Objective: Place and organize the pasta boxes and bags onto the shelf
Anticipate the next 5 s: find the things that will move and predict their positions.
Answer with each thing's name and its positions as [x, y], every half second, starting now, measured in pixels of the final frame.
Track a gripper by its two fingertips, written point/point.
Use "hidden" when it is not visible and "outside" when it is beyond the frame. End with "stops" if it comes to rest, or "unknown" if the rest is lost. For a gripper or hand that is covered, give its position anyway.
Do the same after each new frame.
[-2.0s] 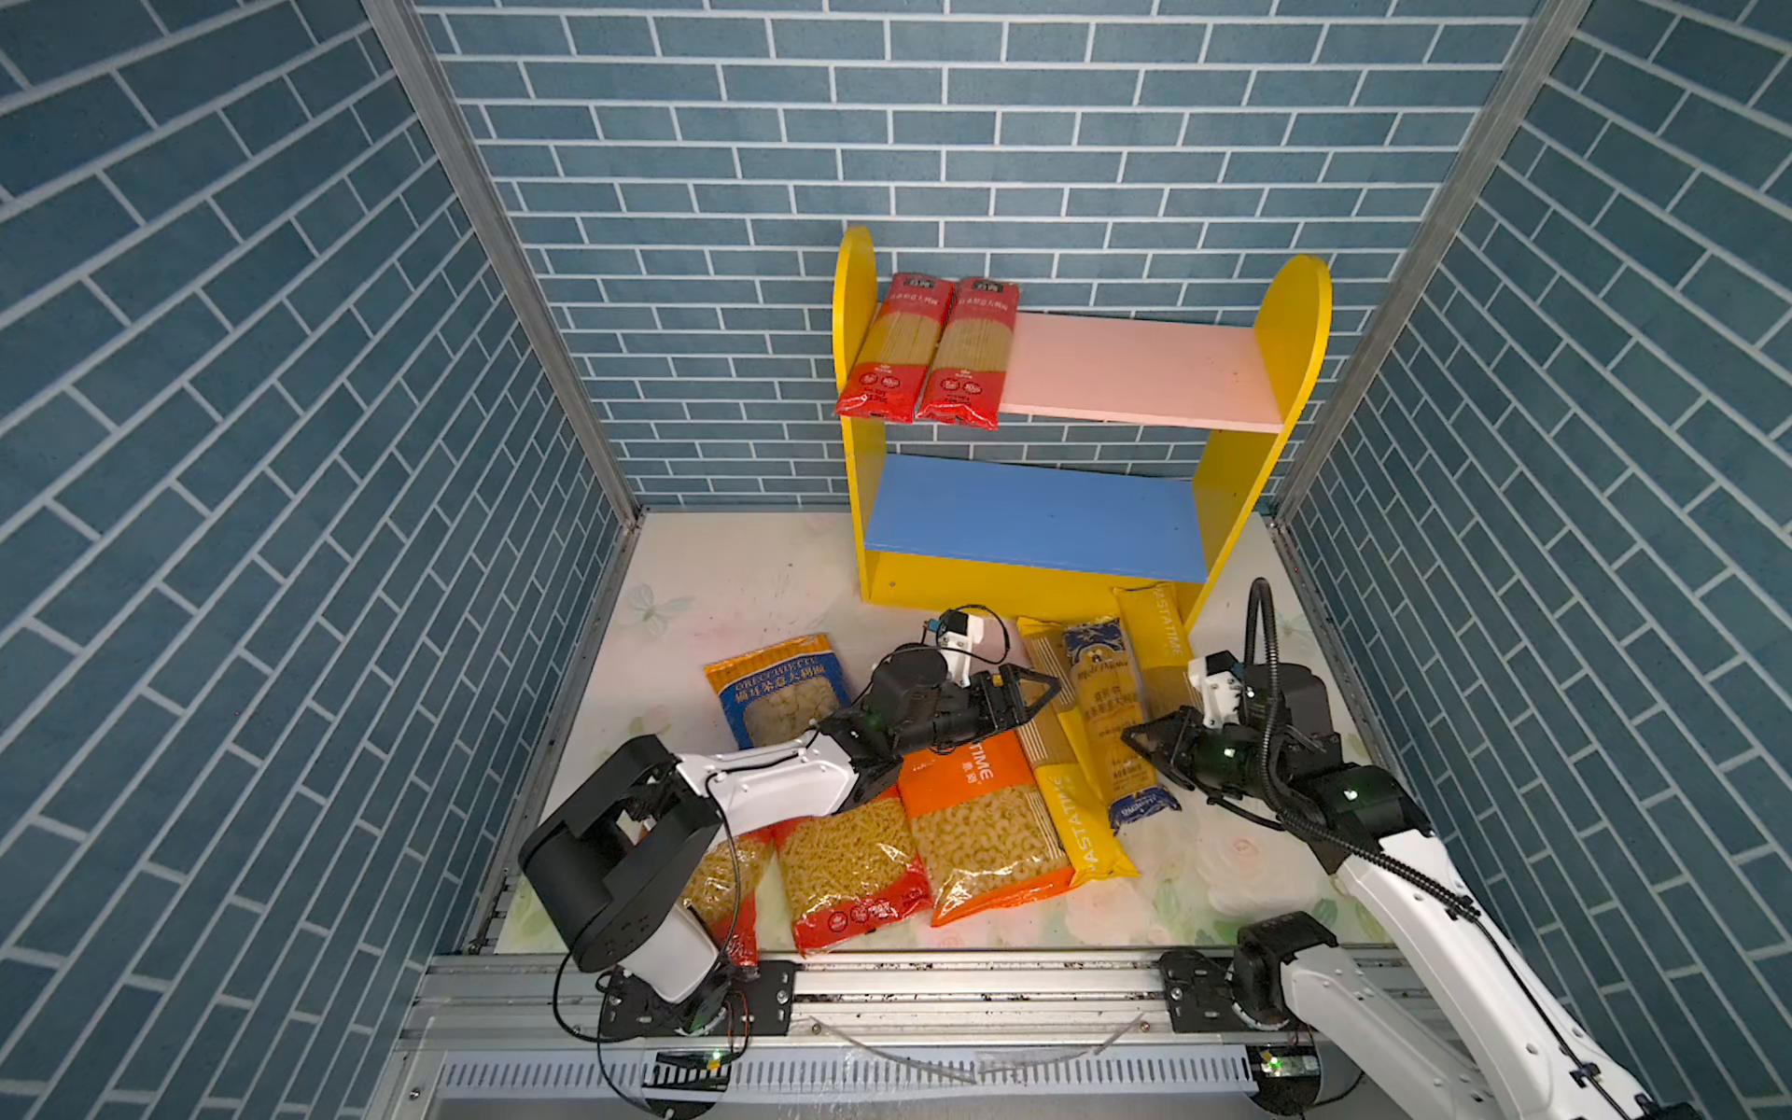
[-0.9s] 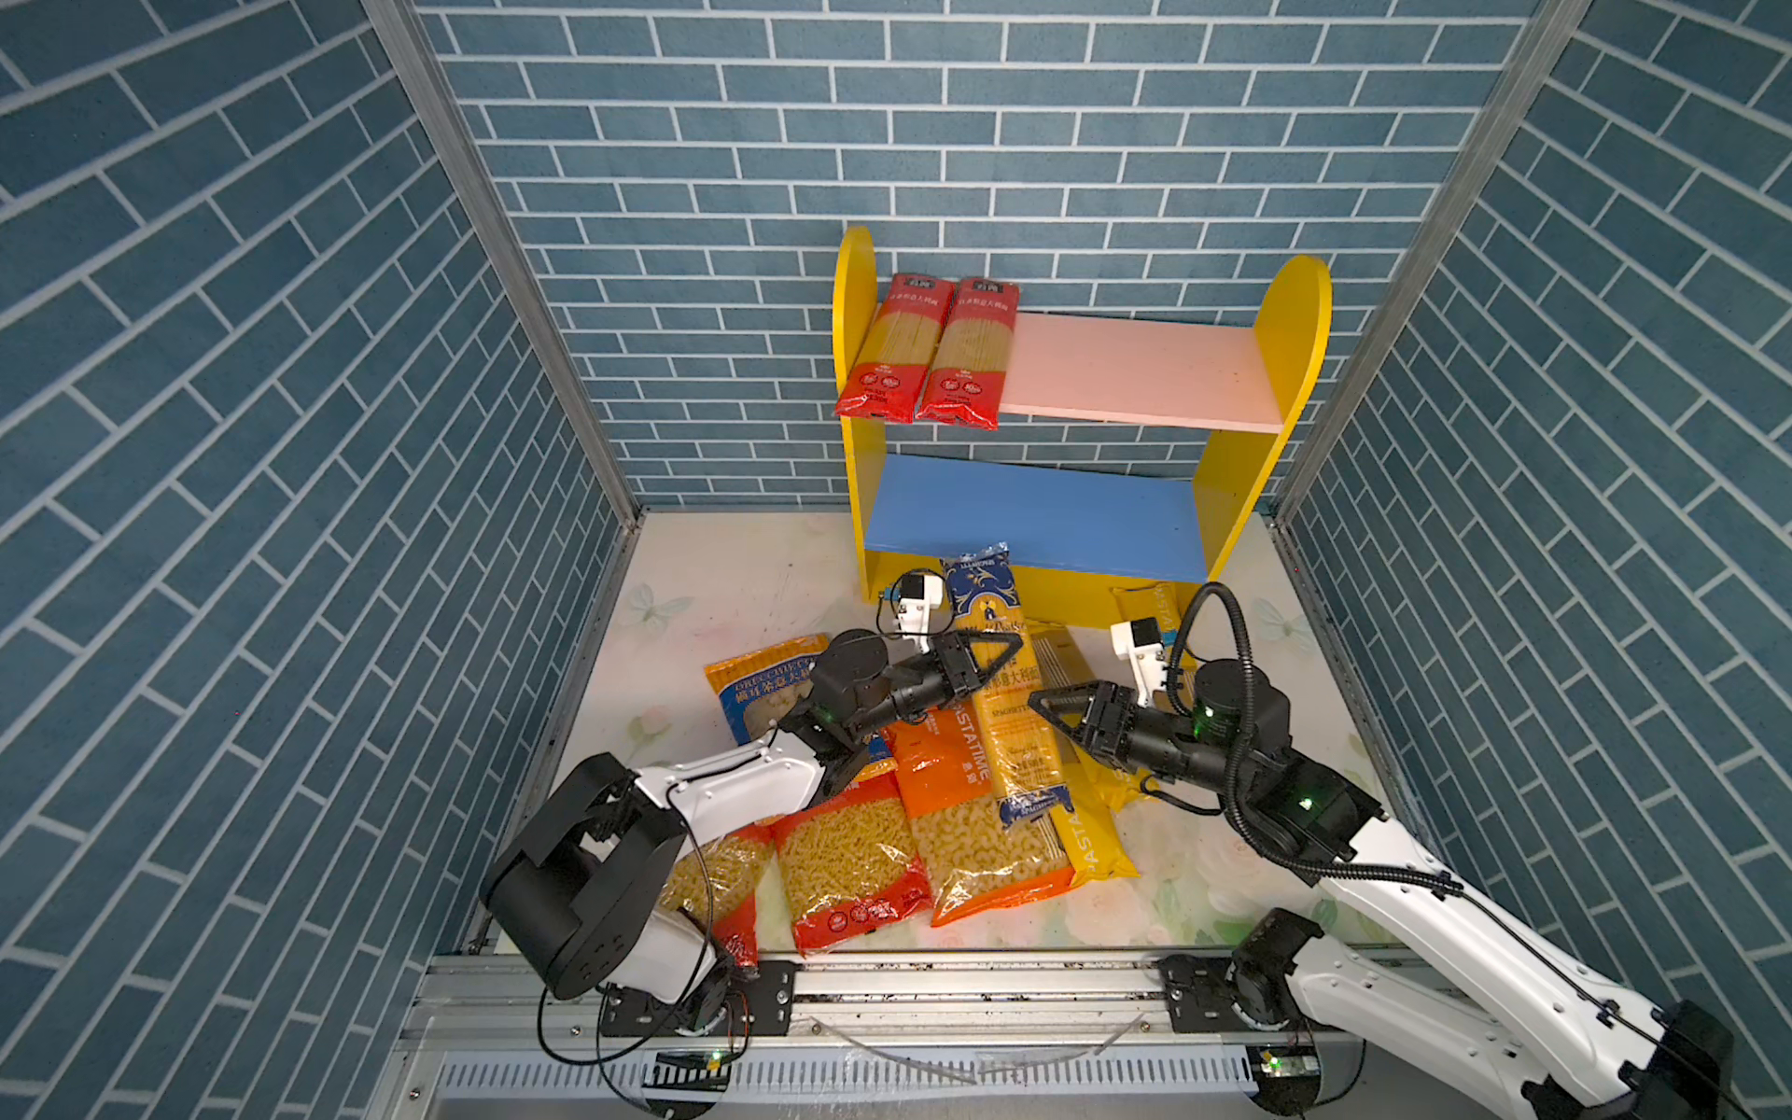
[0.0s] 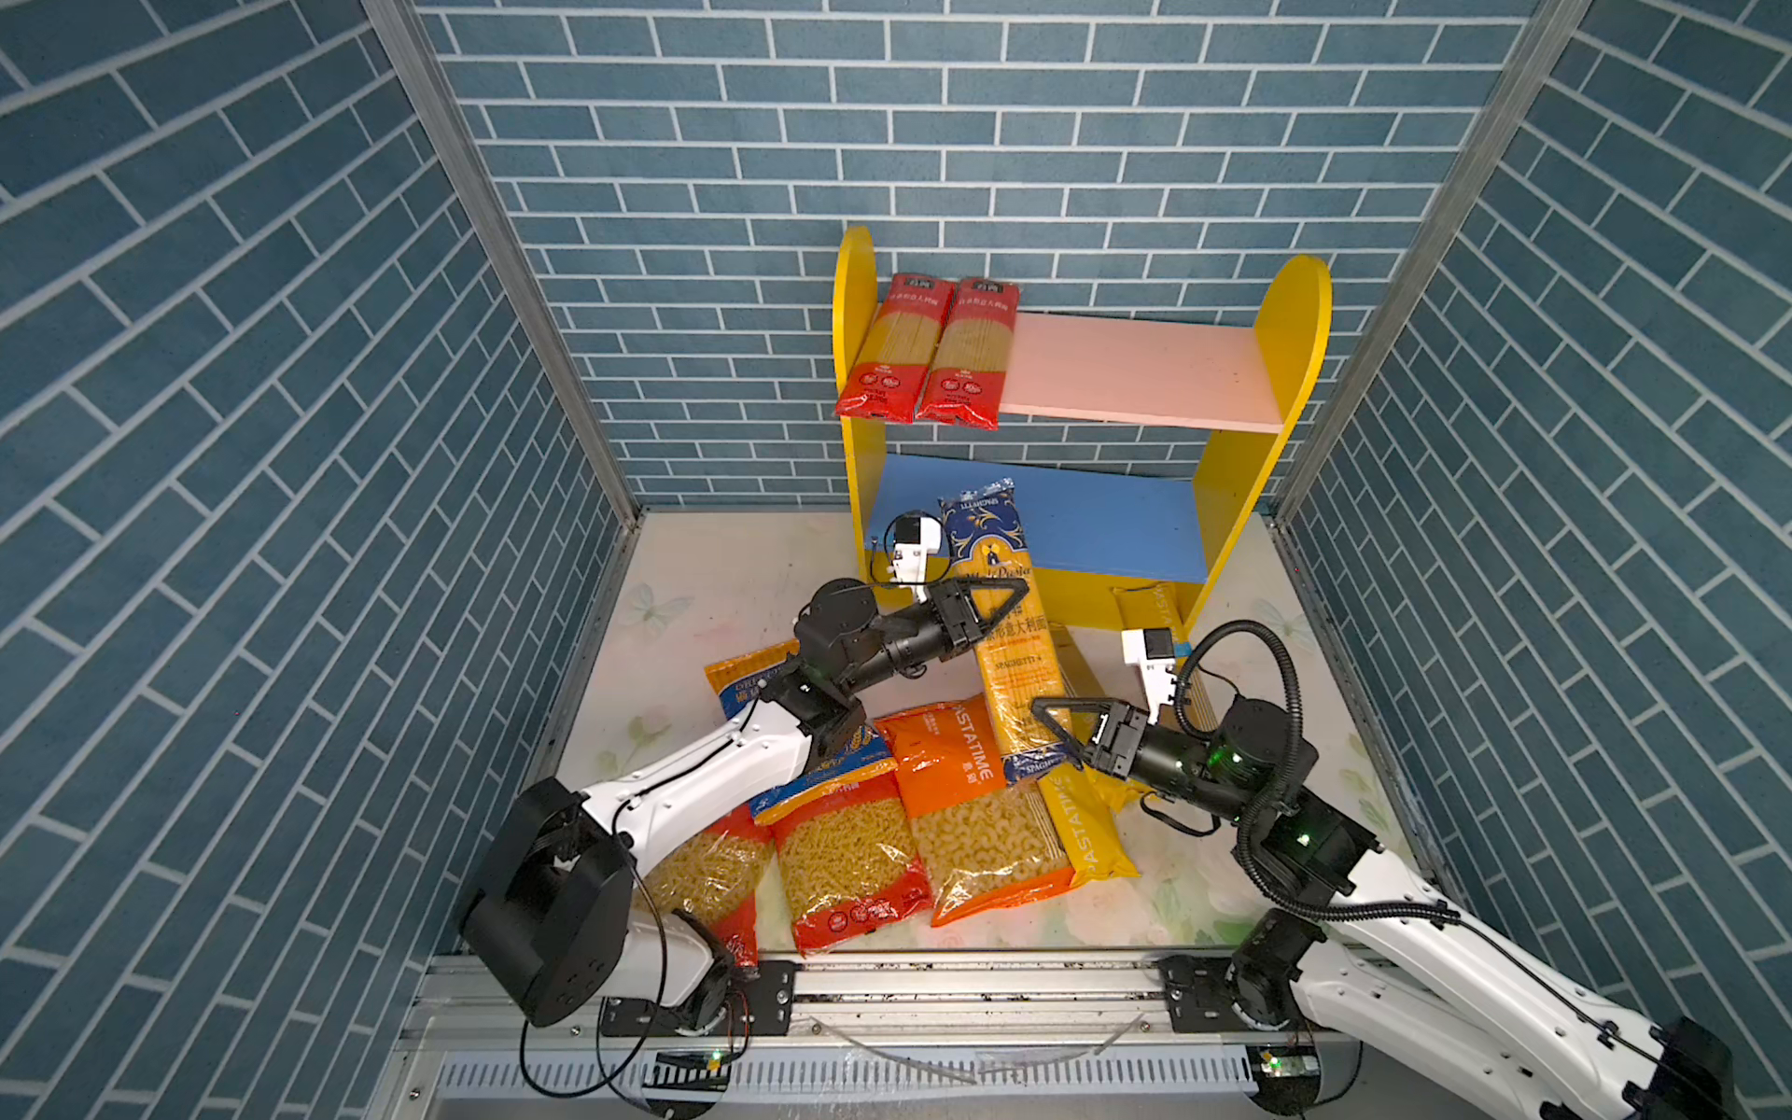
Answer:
blue and gold spaghetti pack: [1008, 630] [1026, 552] [1050, 437] [1061, 371] [1058, 363] stops
robot's left gripper: [1020, 589]/[1025, 584] [1042, 504]/[1049, 500] [1047, 418]/[1074, 405] [973, 488]/[1002, 473] [916, 617]/[947, 605] [911, 629]/[941, 614] [909, 642]/[940, 628] [954, 714]/[1002, 718] [972, 769]/[1024, 772] [996, 785]/[1046, 788] [962, 761]/[1008, 754]
robot's right gripper: [1034, 704]/[1039, 708] [1037, 635]/[1037, 634] [1052, 516]/[1053, 519] [1066, 404]/[1068, 412] [1047, 387]/[1049, 397] [1040, 362]/[1046, 388] [1076, 396]/[1088, 430] [1095, 584]/[1112, 606] [1086, 787]/[1124, 805] [1071, 816]/[1092, 830] [1066, 800]/[1071, 805]

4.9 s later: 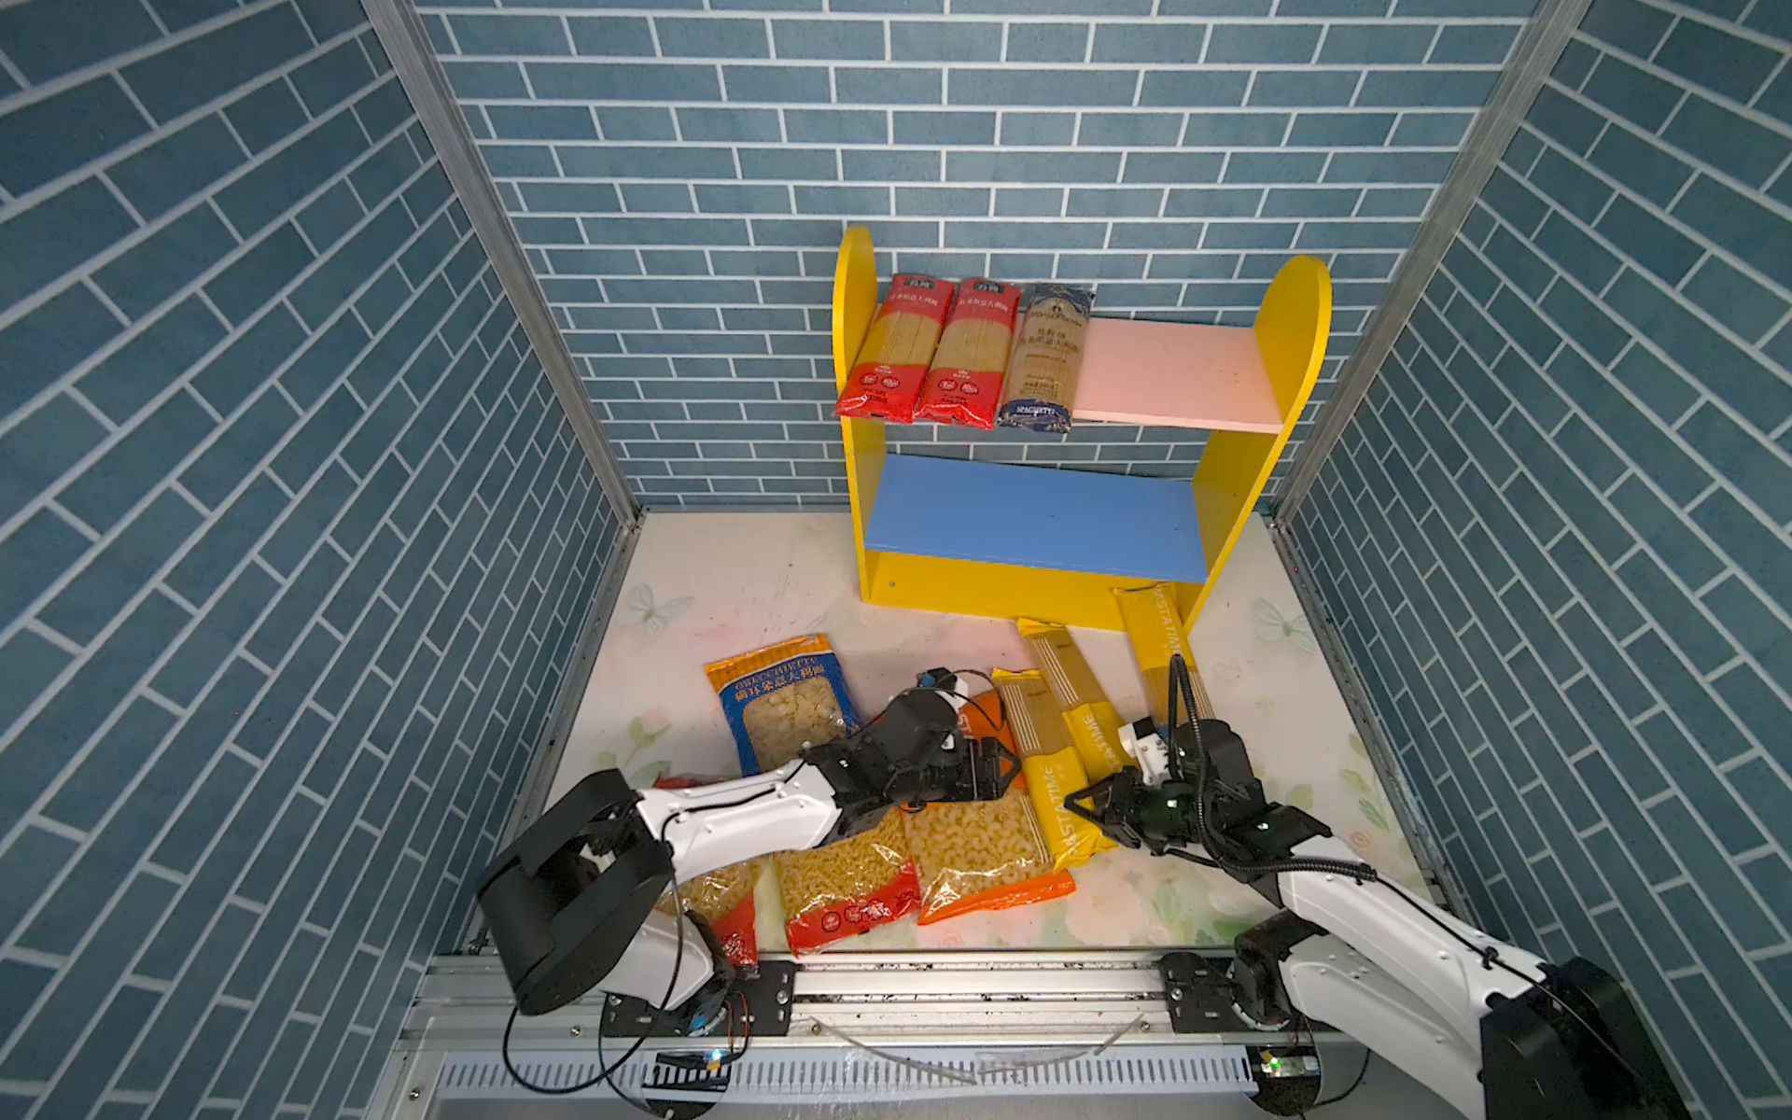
yellow spaghetti pack: [1053, 767] [1022, 739] [983, 717] [983, 680] [968, 624] [962, 608] [958, 608] [940, 595] [932, 524] [1048, 387] [1081, 375]
robot's left gripper: [971, 769]/[1019, 766] [974, 719]/[1005, 701] [980, 693]/[995, 680] [988, 648]/[993, 643] [965, 586]/[969, 581] [966, 572]/[969, 566] [961, 572]/[966, 558] [944, 571]/[949, 554] [907, 593]/[911, 585] [909, 613]/[919, 605] [913, 635]/[924, 624]
robot's right gripper: [1065, 803]/[1071, 808] [1049, 772]/[1052, 775] [1017, 756]/[1020, 759] [1037, 732]/[1051, 744] [1030, 717]/[1044, 732] [1002, 674]/[1009, 687] [1006, 654]/[1006, 661] [992, 646]/[992, 649] [965, 574]/[965, 577] [1118, 424]/[1118, 431] [1146, 398]/[1148, 409]

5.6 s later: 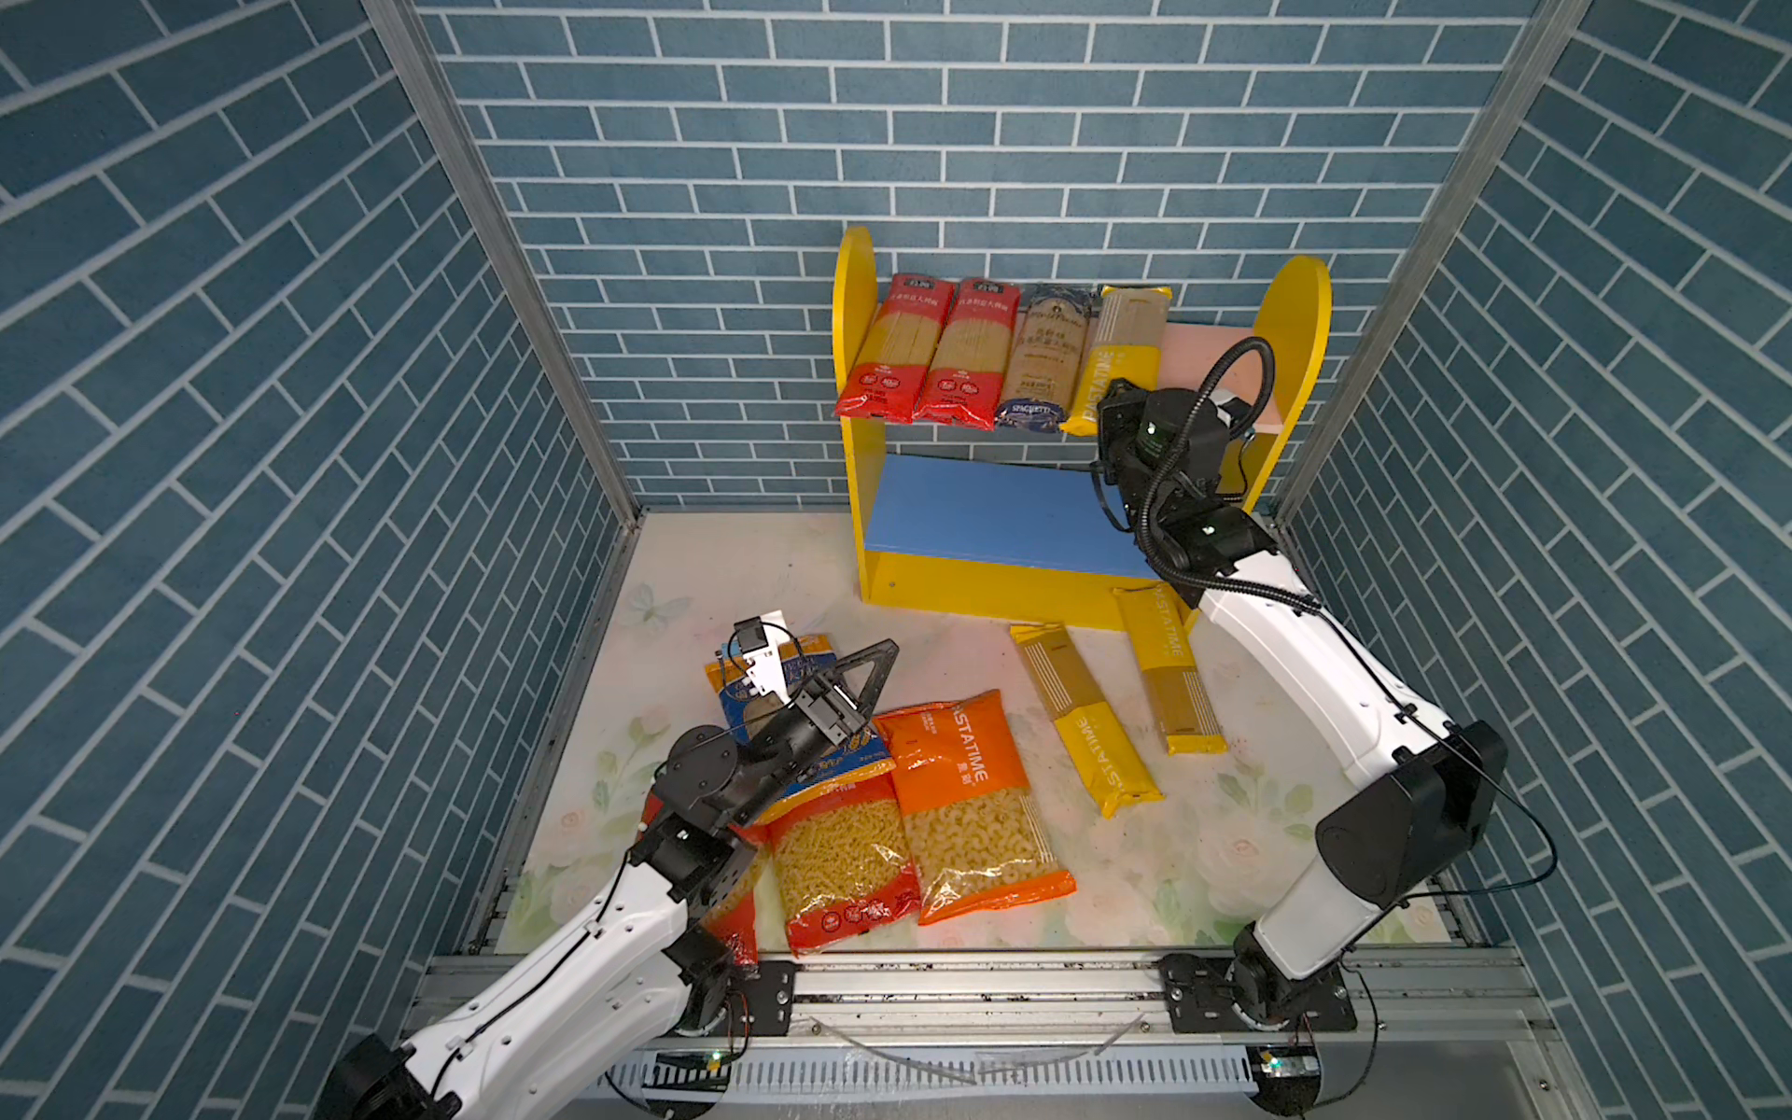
robot's left gripper: [884, 652]/[895, 646] [881, 659]/[893, 653] [880, 663]/[892, 656] [899, 668]/[917, 659] [985, 717]/[1021, 719] [1029, 735]/[1067, 735] [1000, 741]/[1045, 745] [1012, 747]/[1058, 751] [1031, 762]/[1076, 766] [1034, 755]/[1078, 758] [999, 731]/[1036, 721]
robot's right gripper: [1116, 380]/[1116, 392] [1124, 370]/[1125, 383] [1117, 351]/[1120, 398] [1142, 446]/[1149, 489] [1119, 646]/[1144, 671] [1111, 731]/[1145, 750] [1073, 780]/[1106, 792] [1097, 749]/[1130, 770] [1084, 771]/[1112, 789] [1083, 747]/[1085, 748] [1079, 718]/[1079, 719]

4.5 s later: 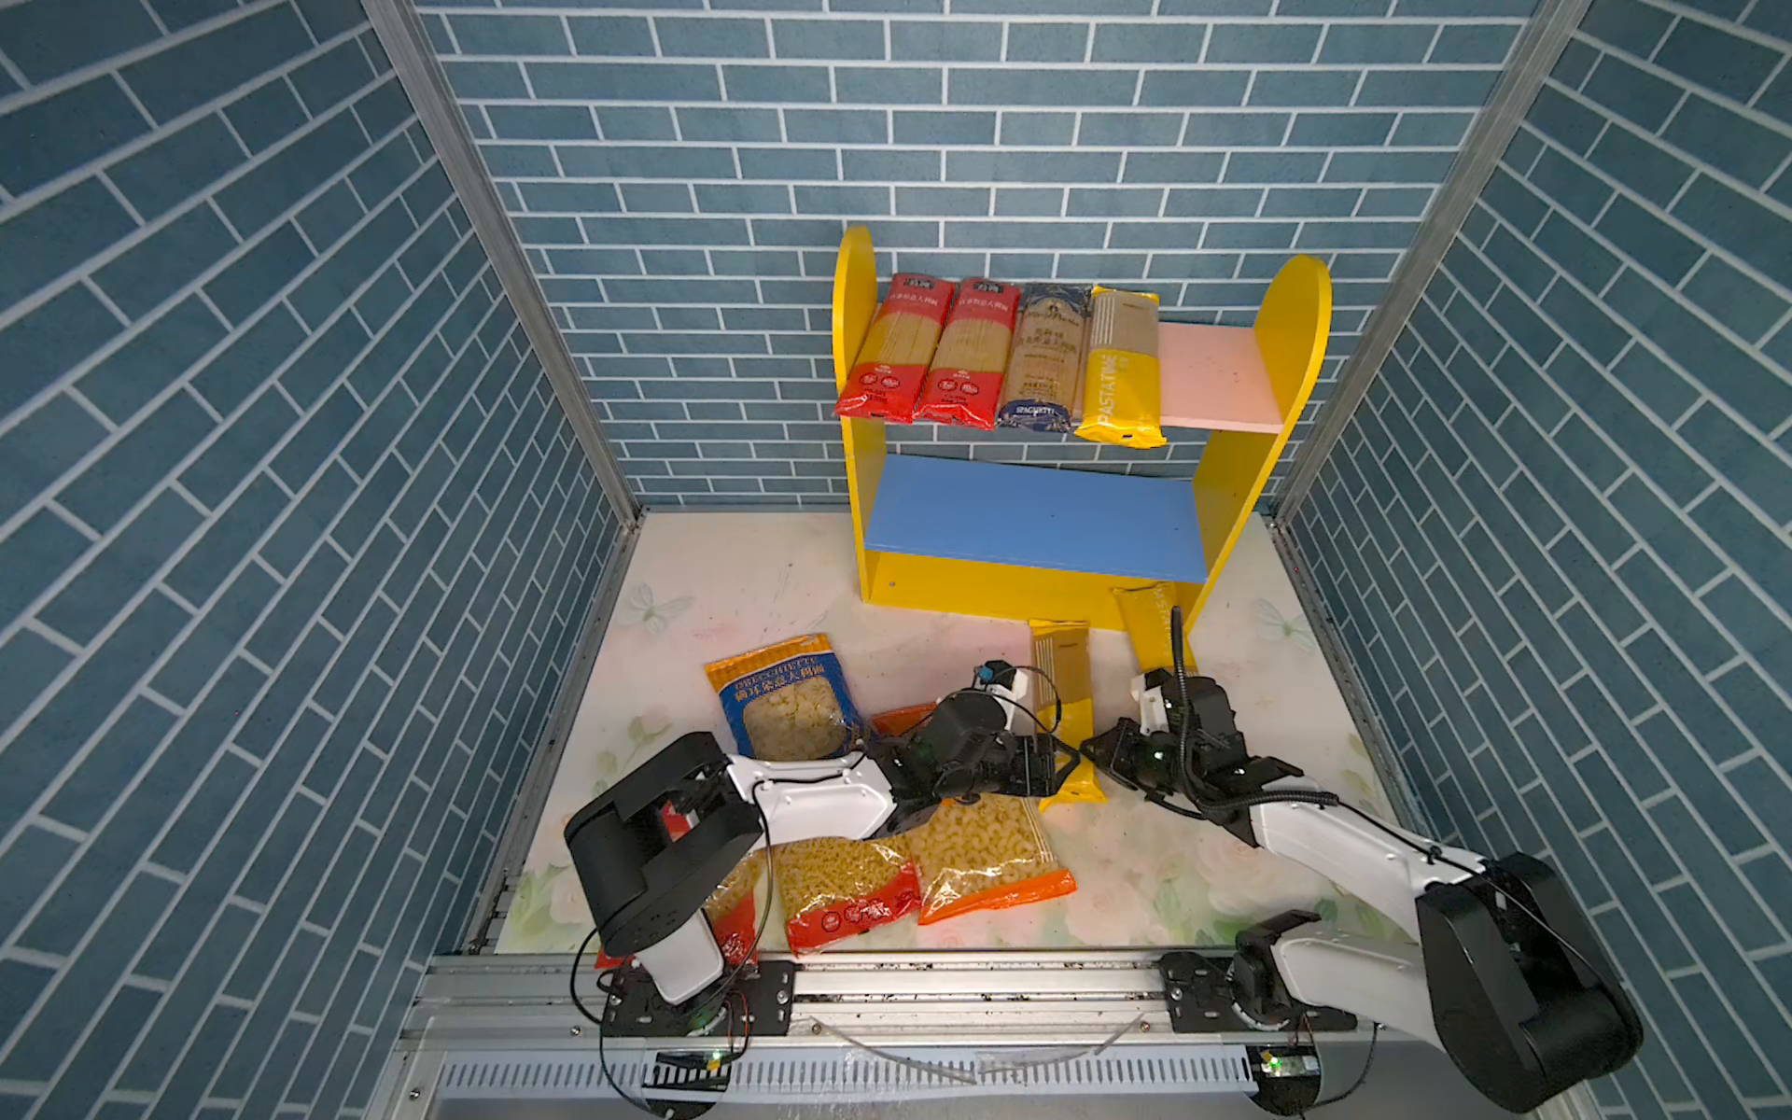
yellow spaghetti pack: [1067, 711] [1072, 703] [1008, 683] [1006, 701] [1007, 705] [1005, 697] [981, 675] [955, 642] [947, 630] [938, 620] [922, 596]
robot's left gripper: [1034, 755]/[1078, 758] [999, 731]/[1036, 721] [992, 704]/[1009, 679] [994, 698]/[1007, 676] [993, 699]/[1003, 684] [993, 680]/[997, 675] [982, 650]/[985, 648] [939, 618]/[942, 615] [942, 614]/[944, 611] [930, 604]/[932, 601] [921, 606]/[924, 598]
robot's right gripper: [1083, 747]/[1085, 749] [1079, 718]/[1079, 719] [1013, 691]/[1013, 691] [1018, 707]/[1018, 707] [1027, 723]/[1028, 724] [1031, 736]/[1032, 737] [1038, 725]/[1053, 740] [999, 752]/[1018, 768] [986, 703]/[998, 721] [976, 668]/[978, 678] [971, 653]/[972, 659]

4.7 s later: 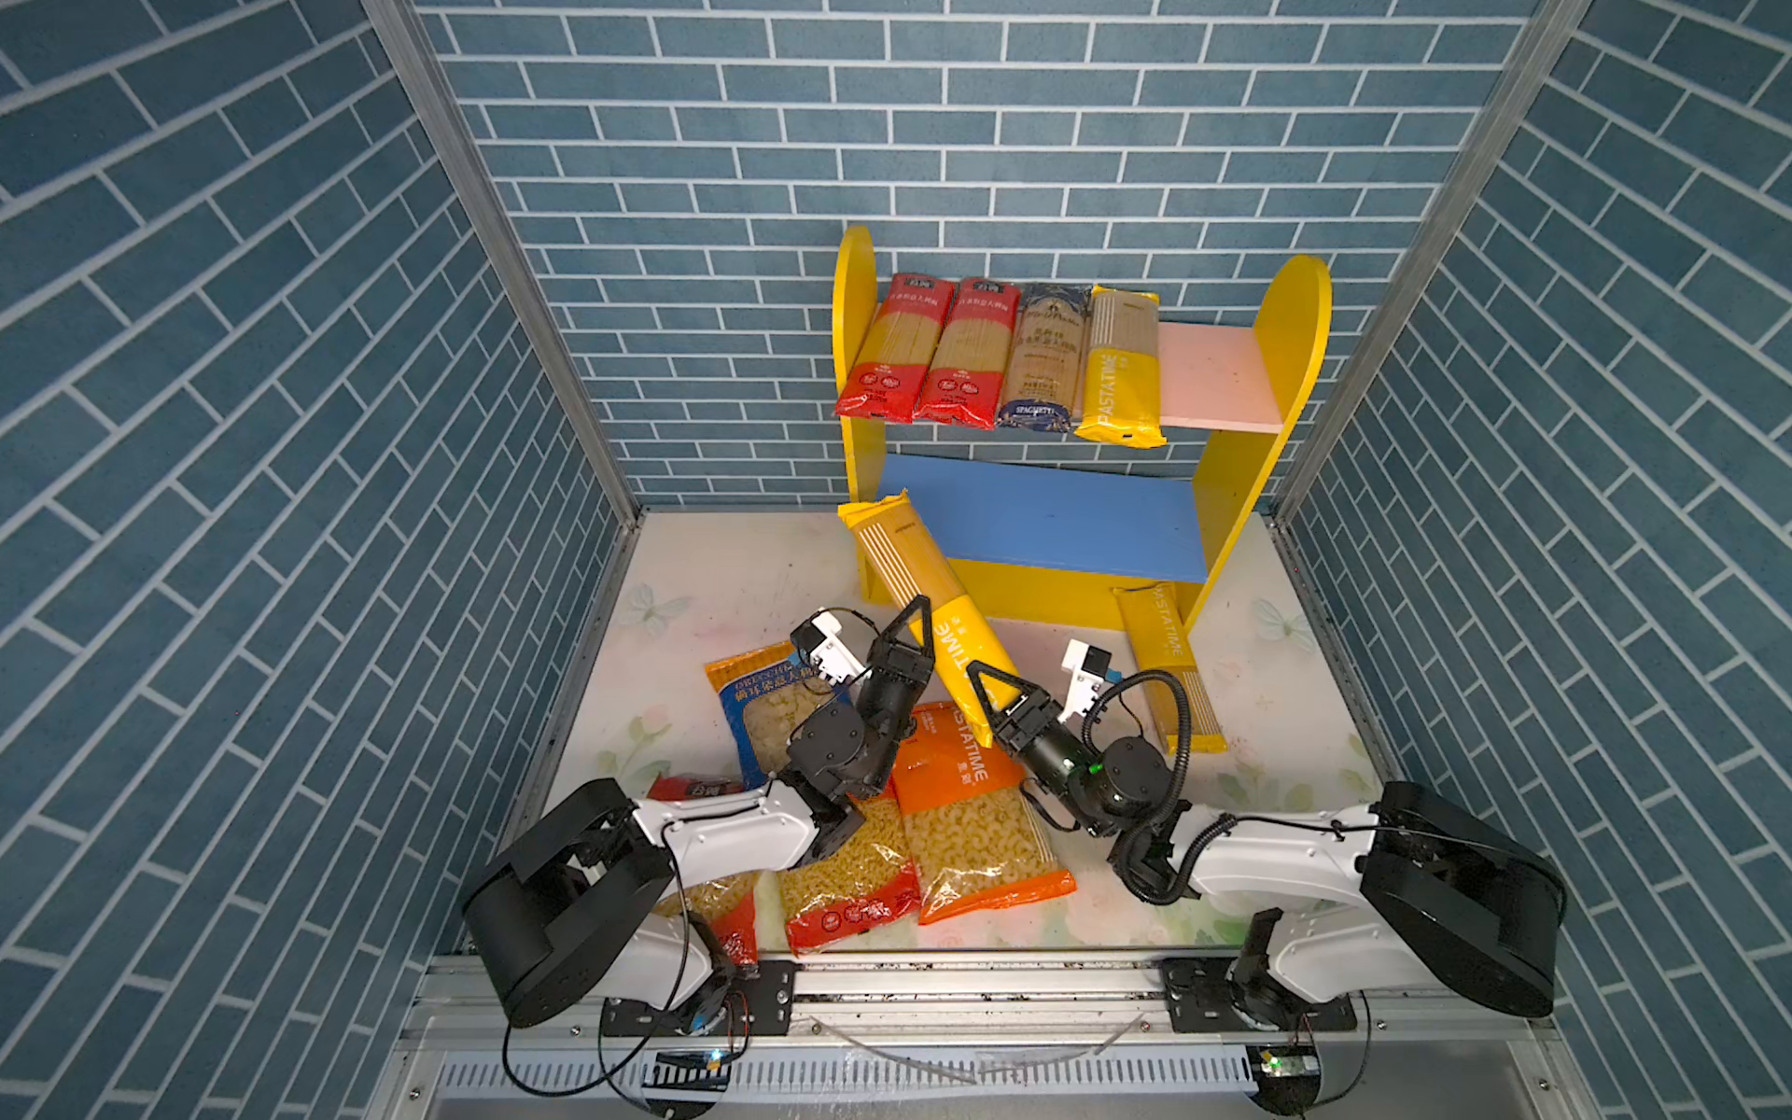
yellow spaghetti pack: [932, 616] [915, 583] [897, 551] [1001, 457] [1207, 370] [1220, 371] [1206, 368] stops
robot's left gripper: [925, 602]/[926, 599] [917, 617]/[922, 605] [905, 649]/[910, 640] [926, 664]/[937, 654] [939, 668]/[953, 657] [941, 669]/[954, 659] [936, 675]/[949, 665] [938, 677]/[951, 667] [935, 677]/[947, 668] [945, 687]/[959, 677] [1005, 690]/[1041, 692]
robot's right gripper: [974, 663]/[975, 671] [962, 643]/[964, 647] [946, 595]/[949, 598] [988, 489]/[989, 491] [1226, 398]/[1230, 409] [1208, 399]/[1211, 412] [1198, 379]/[1200, 394] [1190, 379]/[1191, 394] [1195, 384]/[1196, 430] [1196, 438]/[1199, 477] [1166, 610]/[1188, 638]

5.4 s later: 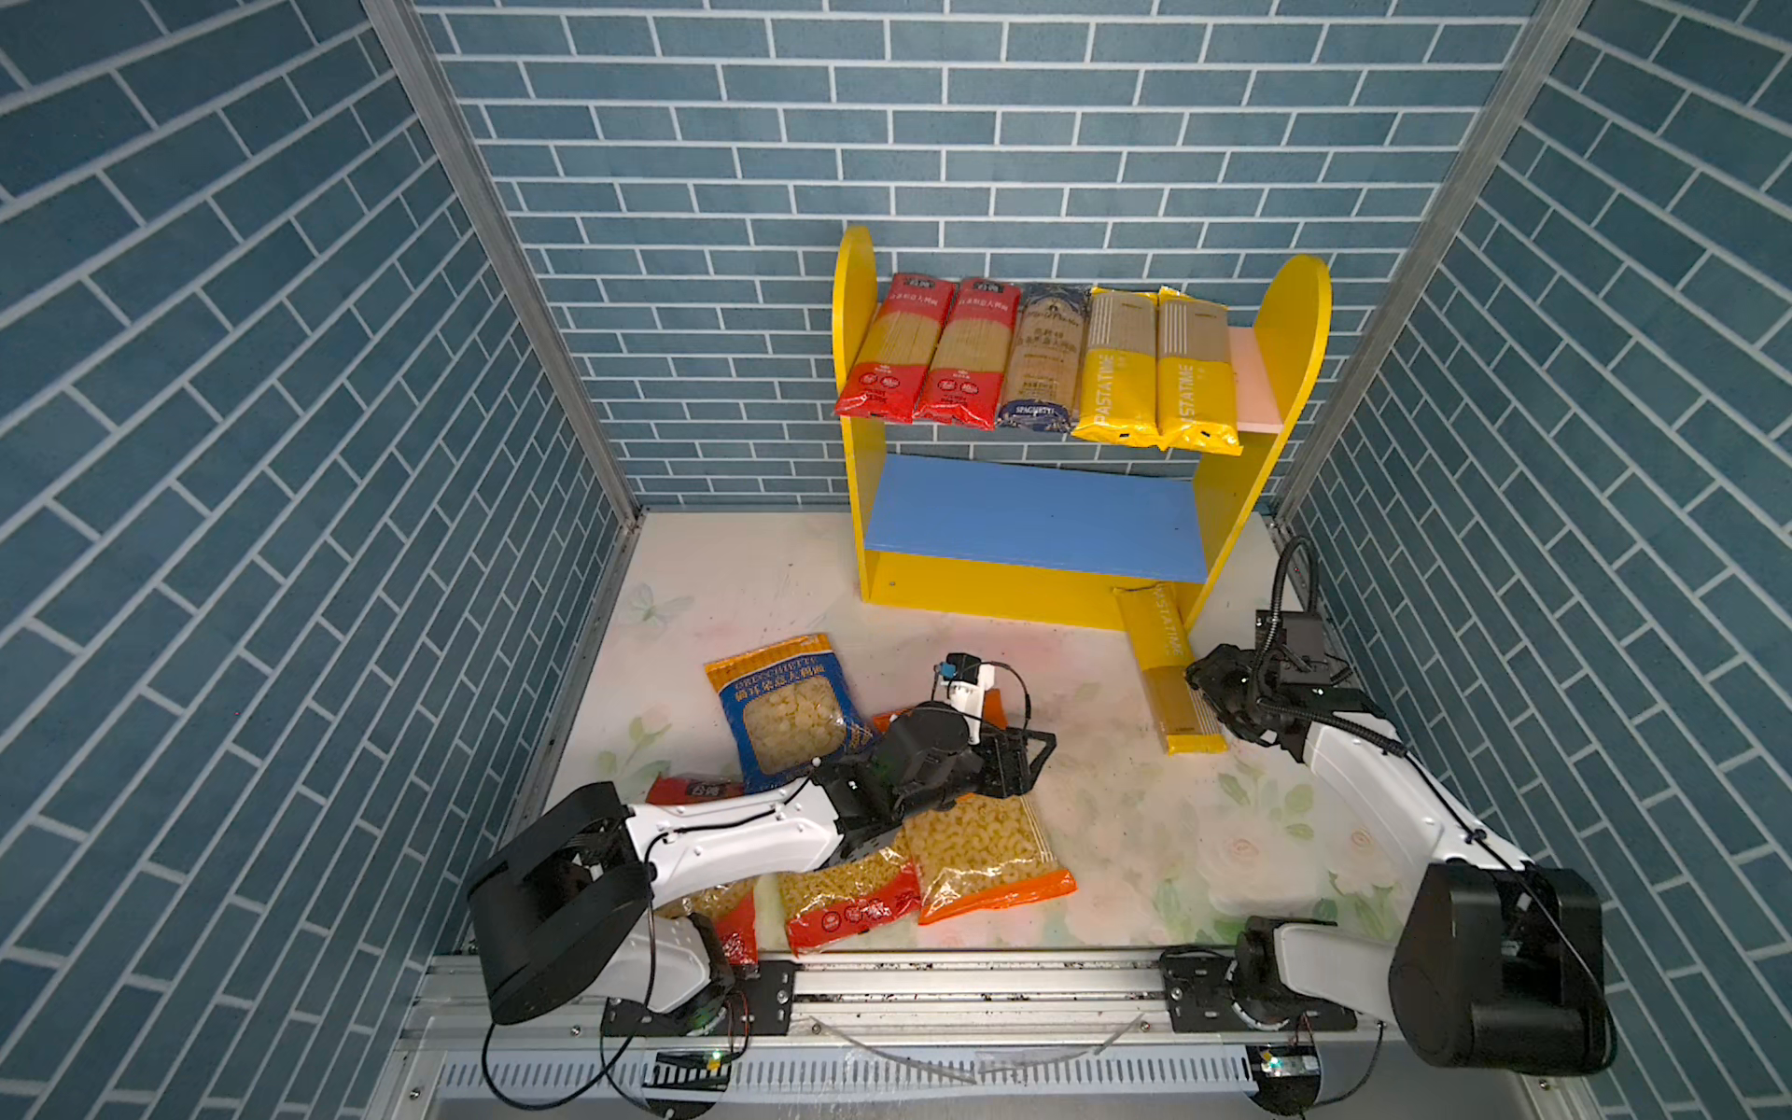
yellow spaghetti pack: [1170, 669] [1170, 669] [1168, 669] [1162, 669] [1135, 689] [1127, 706] [1124, 707] [1109, 720] [1043, 713] [994, 729] [983, 722]
robot's left gripper: [1014, 737]/[1054, 742] [1017, 741]/[1057, 745] [1024, 745]/[1063, 747] [1028, 744]/[1066, 746] [1025, 752]/[1064, 754] [1032, 755]/[1071, 756] [1025, 757]/[1065, 759] [1006, 742]/[1044, 737] [974, 720]/[1008, 705] [966, 699]/[983, 684] [974, 674]/[978, 670]
robot's right gripper: [1190, 669]/[1216, 698] [1147, 749]/[1169, 773] [1151, 739]/[1177, 762] [1196, 693]/[1219, 717] [1129, 731]/[1155, 748] [1148, 733]/[1177, 756] [1134, 722]/[1139, 725] [1115, 737]/[1118, 739] [1061, 721]/[1063, 722] [1001, 740]/[1004, 741] [999, 731]/[1008, 733]

